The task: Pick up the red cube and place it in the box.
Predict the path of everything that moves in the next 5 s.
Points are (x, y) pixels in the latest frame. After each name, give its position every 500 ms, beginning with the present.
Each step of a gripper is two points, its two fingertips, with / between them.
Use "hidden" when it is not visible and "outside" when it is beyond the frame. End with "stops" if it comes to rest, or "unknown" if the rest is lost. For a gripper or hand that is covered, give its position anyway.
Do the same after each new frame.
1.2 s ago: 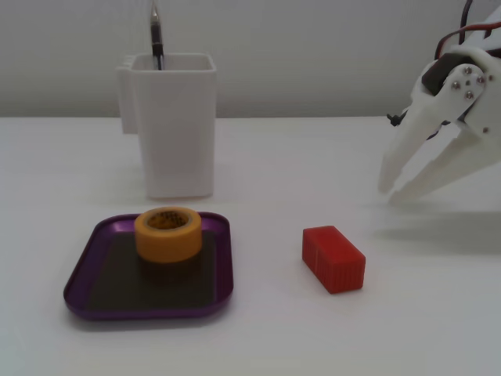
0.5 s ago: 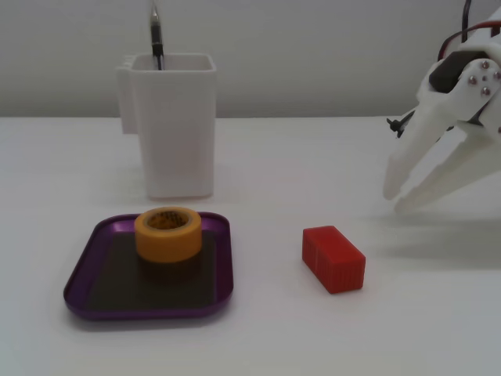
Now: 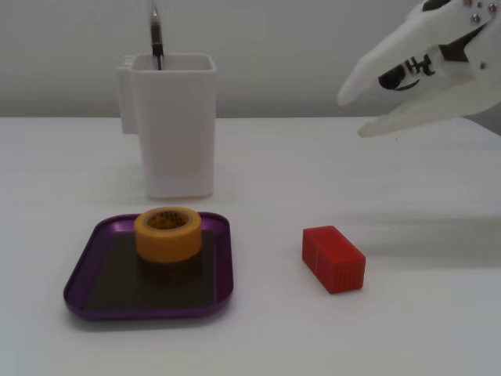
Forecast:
red block: (333, 258) (333, 258) (333, 258) (346, 258) (336, 195) (254, 205) (150, 239) (152, 260) (154, 280) stops
white robot gripper: (341, 103)/(360, 133) (318, 176)/(368, 194) (297, 277)/(372, 269) (318, 269)/(369, 258) (299, 202)/(356, 194) (216, 207)/(274, 210) (120, 239)/(173, 258) (119, 259)/(180, 276) (117, 280)/(188, 294) outside outside

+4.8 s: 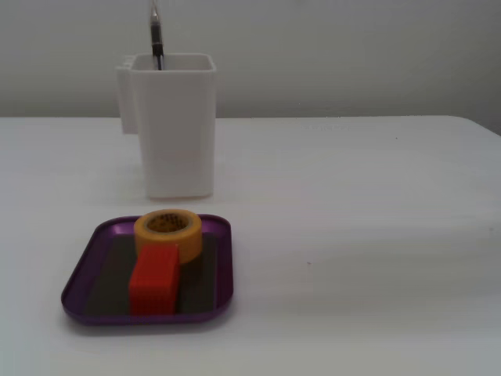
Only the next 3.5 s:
white robot gripper: outside (351, 88)/(415, 146) (346, 162)/(405, 213) (361, 183)/(407, 216) (398, 208)/(407, 215) stops

